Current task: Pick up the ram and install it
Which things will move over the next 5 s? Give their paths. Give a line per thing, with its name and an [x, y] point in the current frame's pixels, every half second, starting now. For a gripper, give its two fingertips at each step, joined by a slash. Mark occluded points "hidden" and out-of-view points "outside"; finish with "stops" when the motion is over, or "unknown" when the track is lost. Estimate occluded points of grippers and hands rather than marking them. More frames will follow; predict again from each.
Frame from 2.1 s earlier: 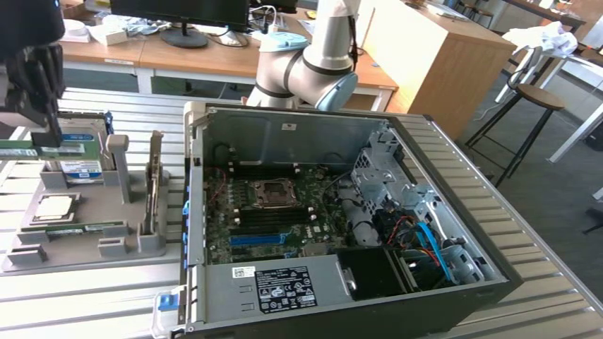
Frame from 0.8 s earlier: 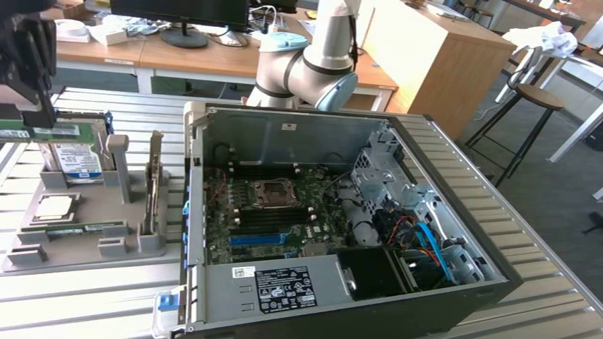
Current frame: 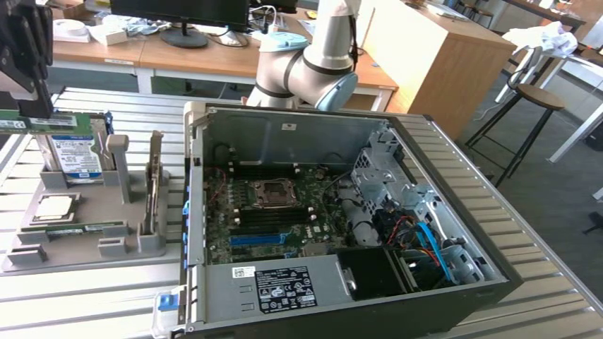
green RAM stick: [13, 122] [13, 122] [15, 121] [21, 122] [30, 122] [40, 122] [49, 122] [58, 123] [68, 123] [77, 124] [87, 124]
gripper: [38, 114]/[38, 115] [38, 113]/[38, 114] [39, 113]/[39, 114] [45, 114]/[44, 114] [54, 114]/[53, 115] [63, 115]/[62, 115] [73, 115]/[73, 116] [83, 116]/[83, 116] [92, 116]/[92, 117] [101, 117]/[101, 117] [111, 117]/[111, 118]

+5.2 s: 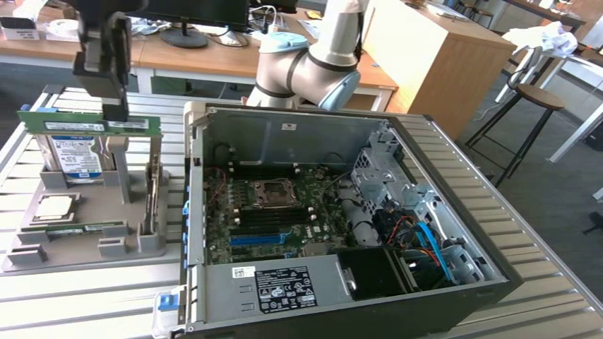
green RAM stick: [90, 124] [102, 125] [114, 125] [126, 126] [138, 126] [149, 126] [162, 127] [174, 127] [186, 128] [197, 129] [208, 129]
gripper: [116, 117]/[115, 118] [126, 118]/[126, 118] [137, 118]/[137, 119] [148, 119]/[148, 120] [160, 120]/[160, 120] [171, 120]/[171, 121] [184, 121]/[184, 121] [195, 121]/[195, 122] [207, 122]/[207, 123] [217, 122]/[217, 123] [229, 123]/[229, 124]

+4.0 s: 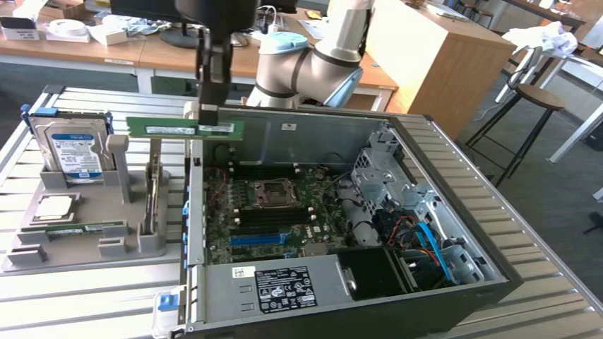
green RAM stick: [186, 128] [197, 129] [208, 129] [220, 130] [231, 131] [242, 131] [253, 131] [264, 132] [273, 132] [280, 133] [287, 133]
gripper: [207, 122]/[207, 123] [217, 122]/[217, 123] [229, 123]/[229, 124] [240, 124]/[240, 124] [252, 124]/[252, 125] [263, 125]/[263, 126] [274, 125]/[275, 126] [285, 126]/[285, 127] [295, 127]/[295, 127] [305, 127]/[305, 128] [313, 127]/[314, 128]

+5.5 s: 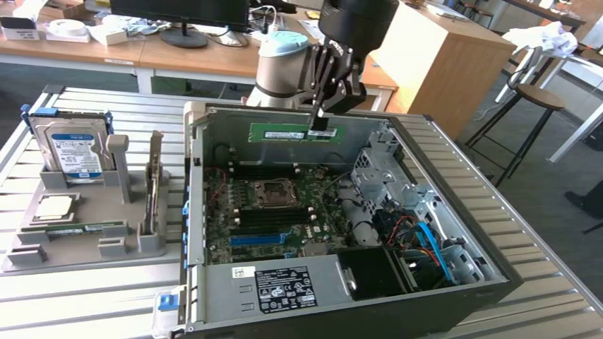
green RAM stick: [295, 134] [294, 137] [294, 140] [293, 143] [292, 146] [291, 150] [291, 153] [290, 156] [289, 159] [289, 162] [288, 164]
gripper: [315, 128]/[315, 128] [315, 128]/[315, 129] [314, 132]/[314, 132] [312, 136]/[313, 137] [311, 140]/[311, 141] [310, 144]/[310, 144] [309, 147]/[309, 148] [308, 150]/[308, 151] [307, 153]/[307, 154] [306, 156]/[307, 156] [306, 158]/[306, 159]

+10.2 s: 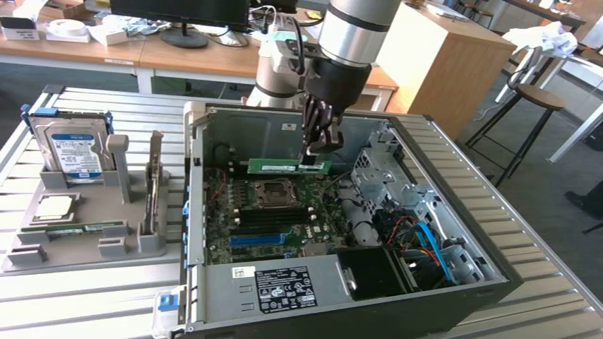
green RAM stick: [289, 167] [289, 169] [288, 170] [288, 171] [288, 172] [288, 172] [288, 173] [287, 173] [287, 174] [287, 178] [286, 181]
gripper: [305, 162]/[305, 162] [304, 164]/[304, 164] [304, 165]/[304, 166] [303, 166]/[304, 167] [303, 166]/[304, 167] [303, 167]/[303, 168] [303, 167]/[303, 168] [303, 167]/[303, 168] [303, 169]/[303, 170] [302, 173]/[302, 173] [301, 176]/[301, 177]

